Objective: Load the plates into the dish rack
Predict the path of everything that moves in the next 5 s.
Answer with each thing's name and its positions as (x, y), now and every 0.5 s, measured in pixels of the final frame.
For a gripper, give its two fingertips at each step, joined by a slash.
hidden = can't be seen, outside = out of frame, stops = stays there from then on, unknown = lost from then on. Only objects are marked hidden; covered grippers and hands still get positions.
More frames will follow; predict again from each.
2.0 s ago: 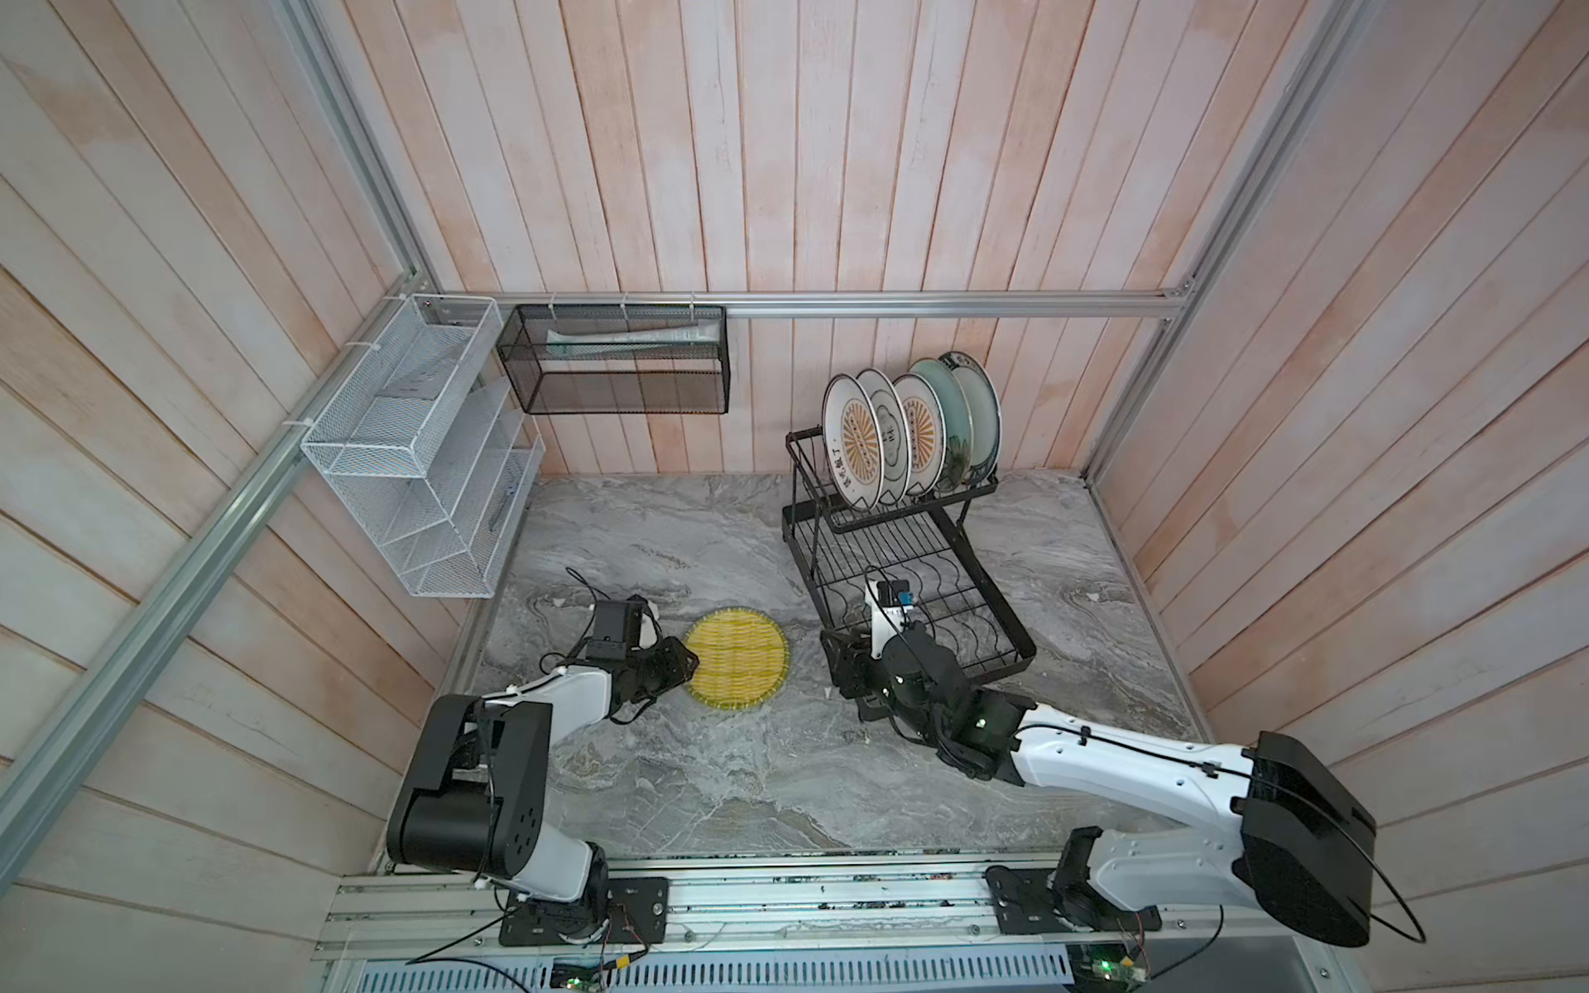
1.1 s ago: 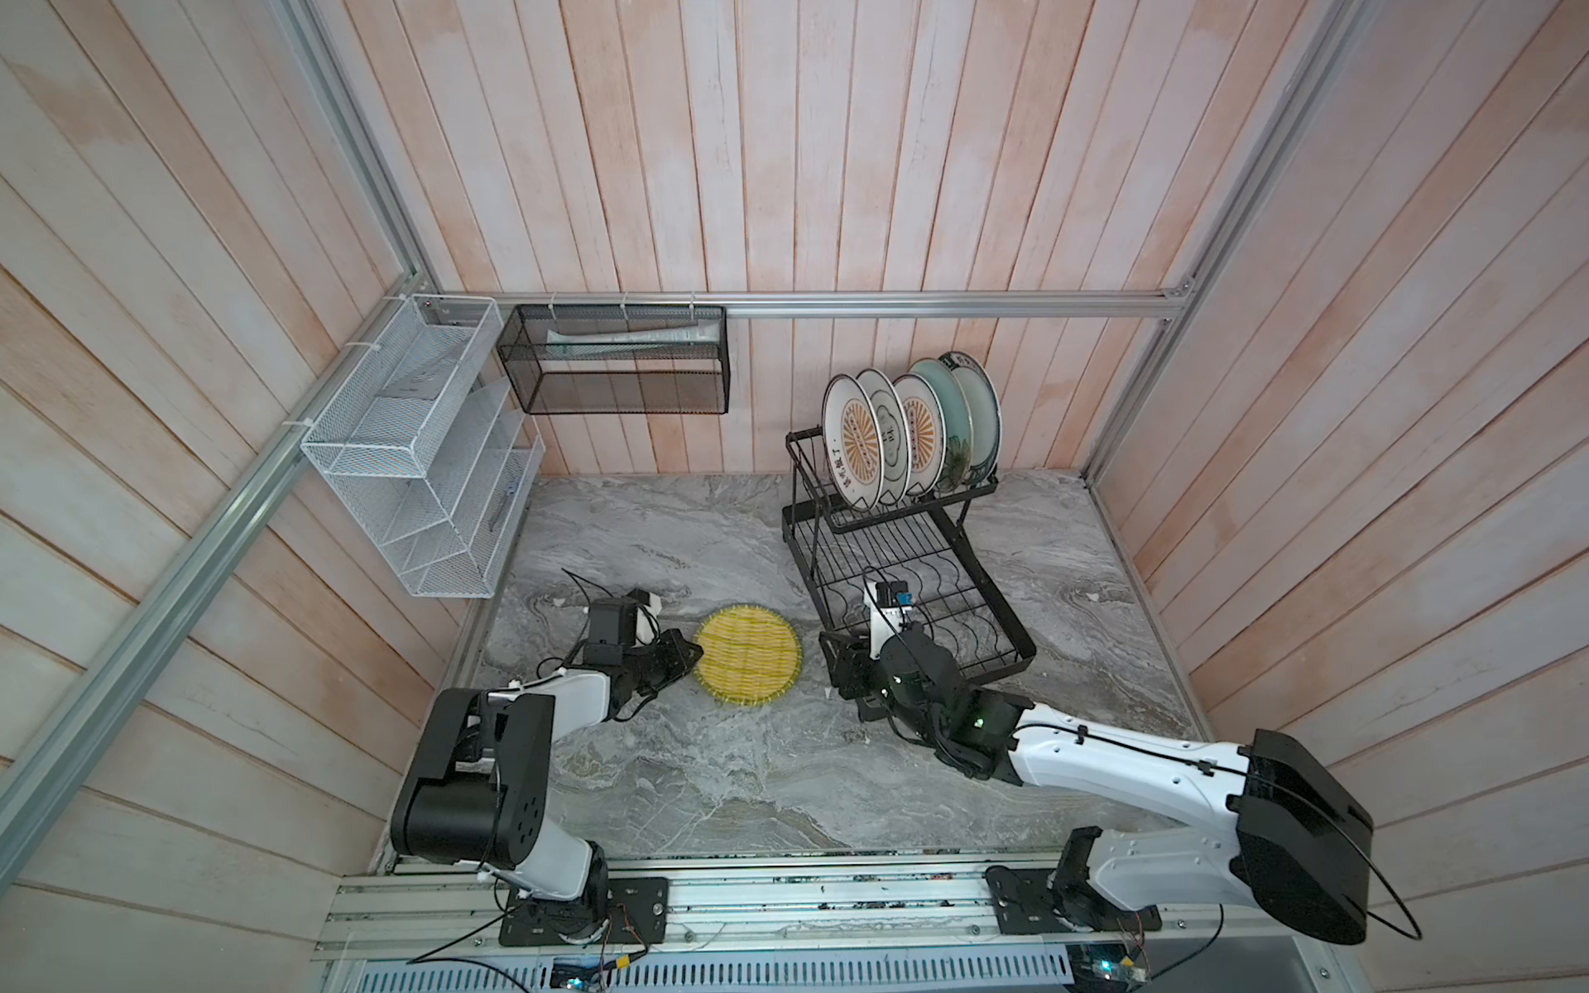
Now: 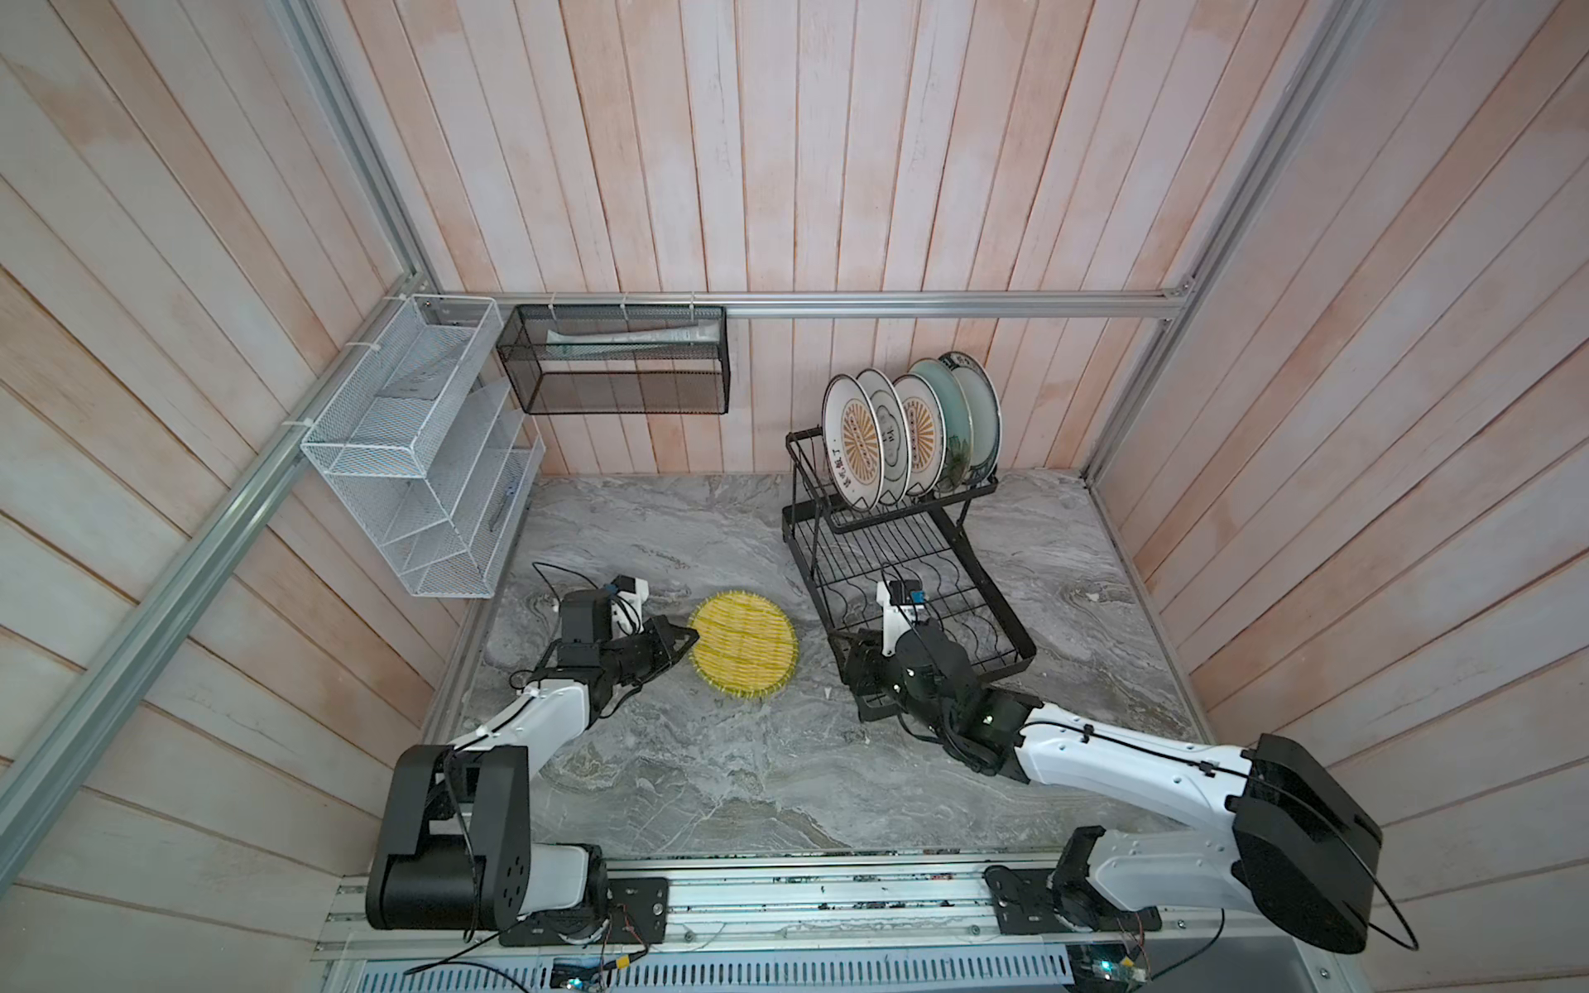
yellow woven plate: (742, 645) (752, 636) (762, 631) (768, 633) (775, 635) (782, 632) (804, 609) (825, 516) (838, 434) (826, 410) (825, 428)
robot's left gripper: (695, 636)/(697, 635) (702, 631)/(704, 629) (709, 625)/(710, 624) (716, 623)/(717, 623) (723, 627)/(723, 626) (719, 627)/(725, 623) (705, 626)/(717, 619) (704, 637)/(716, 630) (706, 639)/(718, 632) (717, 648)/(729, 642) (717, 647)/(729, 640)
robot's right gripper: (831, 635)/(858, 633) (829, 636)/(855, 636) (813, 639)/(837, 641) (790, 634)/(806, 636) (791, 634)/(796, 635) (795, 630)/(797, 631) (823, 618)/(825, 618) (854, 517)/(858, 516) (861, 430)/(866, 429) (839, 415)/(844, 414) (841, 431)/(845, 430)

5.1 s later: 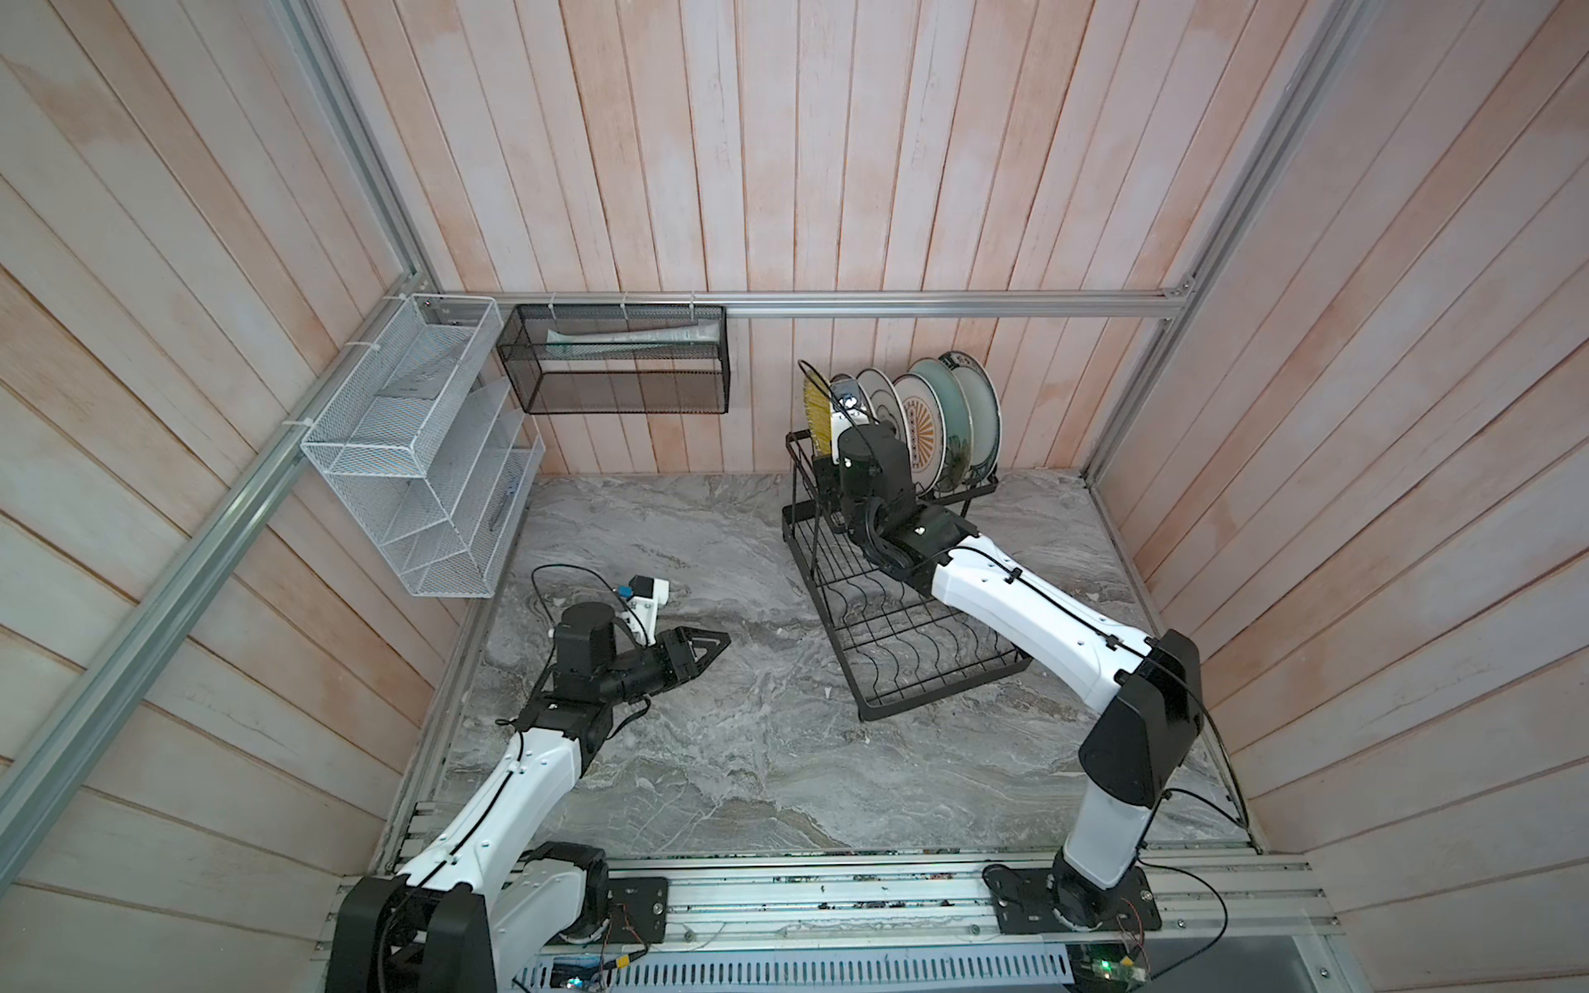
robot's left gripper: (717, 646)/(729, 639) (717, 644)/(729, 638) (717, 644)/(729, 638) (717, 644)/(729, 638) (717, 643)/(729, 637) (719, 643)/(731, 637) (718, 639)/(730, 633) (705, 596)/(724, 592) (688, 576)/(720, 572) (676, 573)/(720, 566) (668, 593)/(713, 578)
robot's right gripper: (840, 431)/(845, 430) (833, 442)/(837, 441) (829, 448)/(834, 447) (824, 454)/(838, 450) (815, 453)/(847, 447) (820, 436)/(857, 429) (844, 424)/(885, 417) (911, 446)/(960, 441) (982, 513)/(1039, 516) (1014, 548)/(1085, 566) (1050, 561)/(1121, 590)

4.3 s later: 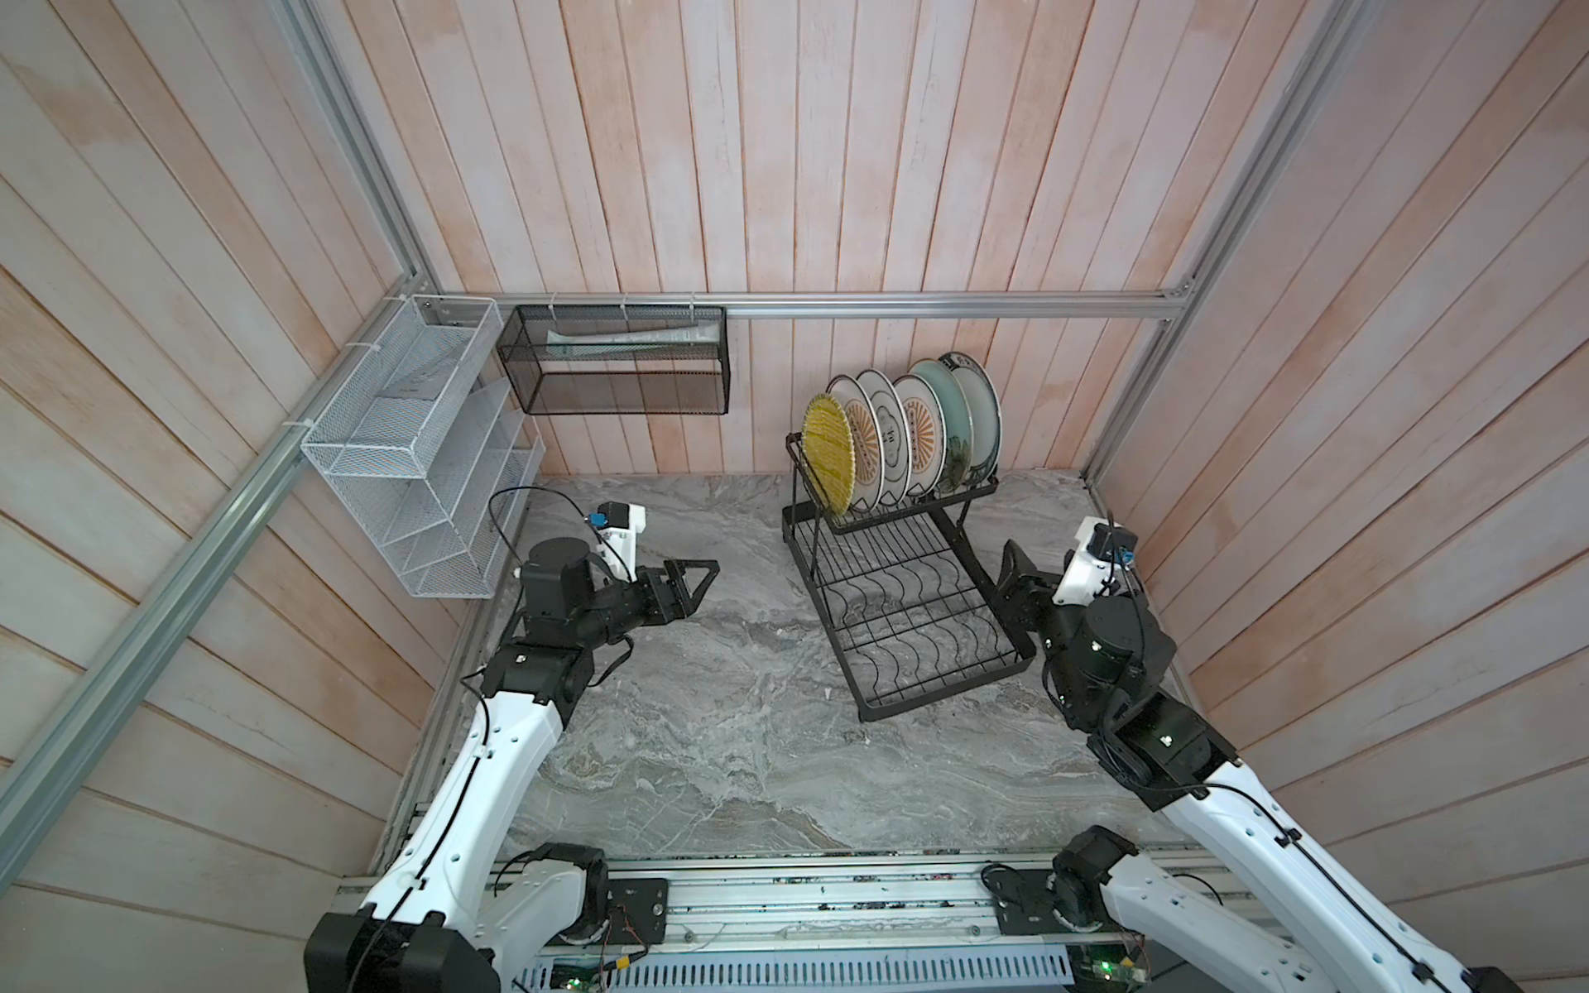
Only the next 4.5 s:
robot's left gripper: (682, 572)/(717, 567) (671, 584)/(716, 572) (662, 583)/(710, 567) (622, 593)/(674, 578) (595, 609)/(654, 605) (584, 604)/(644, 602) stops
robot's right gripper: (1010, 542)/(1065, 552) (1039, 557)/(1110, 582) (1044, 563)/(1114, 589) (1063, 580)/(1134, 609) (1056, 585)/(1126, 612) (1052, 590)/(1120, 616) (1050, 612)/(1114, 637) (1060, 617)/(1123, 641) (1016, 612)/(1076, 621) (1013, 601)/(1073, 606)

